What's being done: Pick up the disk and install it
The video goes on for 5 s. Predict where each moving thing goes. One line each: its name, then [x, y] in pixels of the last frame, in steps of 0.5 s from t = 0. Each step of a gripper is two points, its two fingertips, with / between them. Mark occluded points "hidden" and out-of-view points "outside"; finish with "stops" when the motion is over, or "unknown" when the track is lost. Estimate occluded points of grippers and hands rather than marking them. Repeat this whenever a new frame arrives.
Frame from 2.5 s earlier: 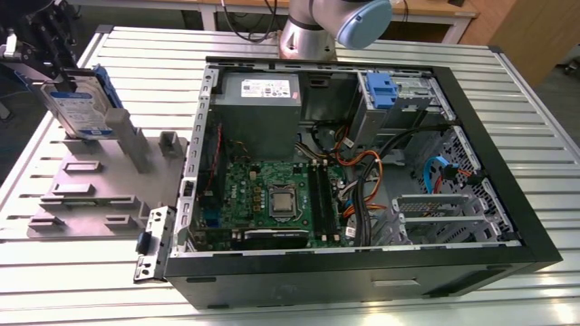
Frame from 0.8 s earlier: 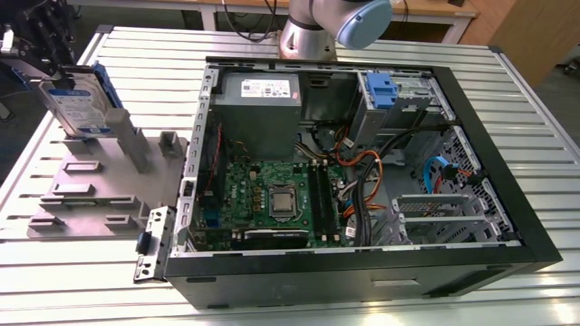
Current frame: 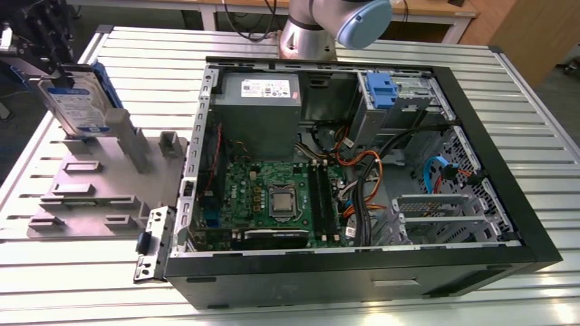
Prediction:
hard disk in blue caddy: [79, 100] [78, 98] [77, 96] [76, 94] [76, 94] [76, 94] [75, 93] [74, 91] stops
gripper: [77, 90]/[71, 101] [75, 87]/[69, 99] [73, 84]/[67, 96] [72, 83]/[66, 94] [72, 83]/[66, 94] [72, 83]/[66, 94] [72, 82]/[66, 94] [70, 80]/[64, 91] stops

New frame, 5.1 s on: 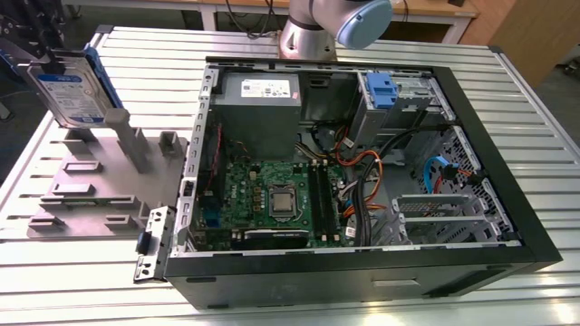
hard disk in blue caddy: [72, 88] [71, 86] [70, 85] [69, 83] [68, 81] [67, 79] [66, 78] [65, 77] [64, 73] stops
gripper: [68, 77]/[62, 88] [68, 76]/[62, 88] [68, 76]/[61, 87] [66, 73]/[60, 84] [63, 69]/[57, 80] [61, 65]/[54, 77] [61, 65]/[54, 76] [60, 64]/[54, 76] [58, 59]/[51, 71] stops

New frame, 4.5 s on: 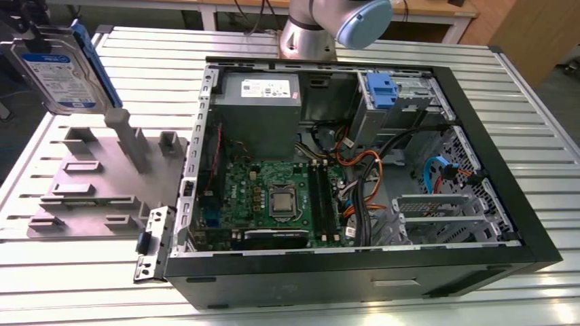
hard disk in blue caddy: [63, 71] [62, 69] [62, 68] [61, 66] [60, 64] [59, 62] [59, 61] [58, 60] [58, 59] [57, 57] [55, 53]
gripper: [56, 56]/[49, 68] [56, 56]/[49, 68] [55, 56]/[48, 67] [54, 53]/[46, 65] [52, 50]/[45, 62] [51, 48]/[43, 60] [50, 46]/[42, 58] [49, 46]/[42, 58] [49, 46]/[42, 57] [48, 43]/[40, 55] [45, 39]/[37, 51]

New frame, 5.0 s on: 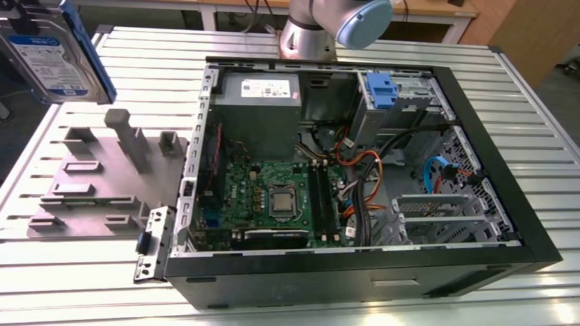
hard disk in blue caddy: [55, 53] [55, 51] [54, 50] [53, 49] [55, 49] [56, 49] [59, 49] [63, 49] [67, 49] [72, 49] [77, 49]
gripper: [45, 39]/[37, 51] [43, 36]/[35, 48] [43, 36]/[35, 47] [42, 34]/[34, 46] [42, 34]/[34, 45] [44, 34]/[36, 45] [48, 34]/[40, 45] [52, 34]/[44, 45] [58, 34]/[50, 45] [64, 34]/[57, 45] [71, 34]/[64, 45]

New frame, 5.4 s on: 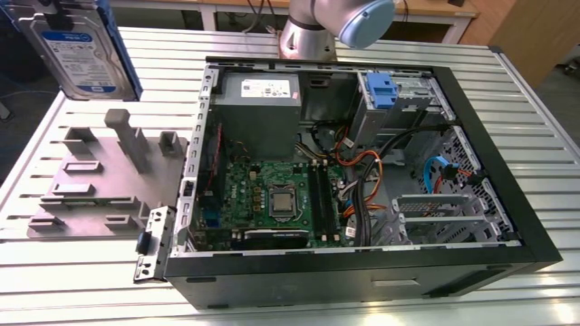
hard disk in blue caddy: [82, 50] [84, 50] [85, 48] [84, 45] [82, 41] [80, 37] [79, 34] [79, 34] [78, 32] stops
gripper: [76, 34]/[69, 45] [82, 34]/[75, 45] [81, 32]/[75, 44] [79, 29]/[72, 40] [76, 23]/[69, 34] [74, 18]/[67, 30] [72, 15]/[65, 26] [72, 14]/[65, 25] [72, 14]/[65, 25] [71, 13]/[64, 24] [69, 9]/[62, 20]

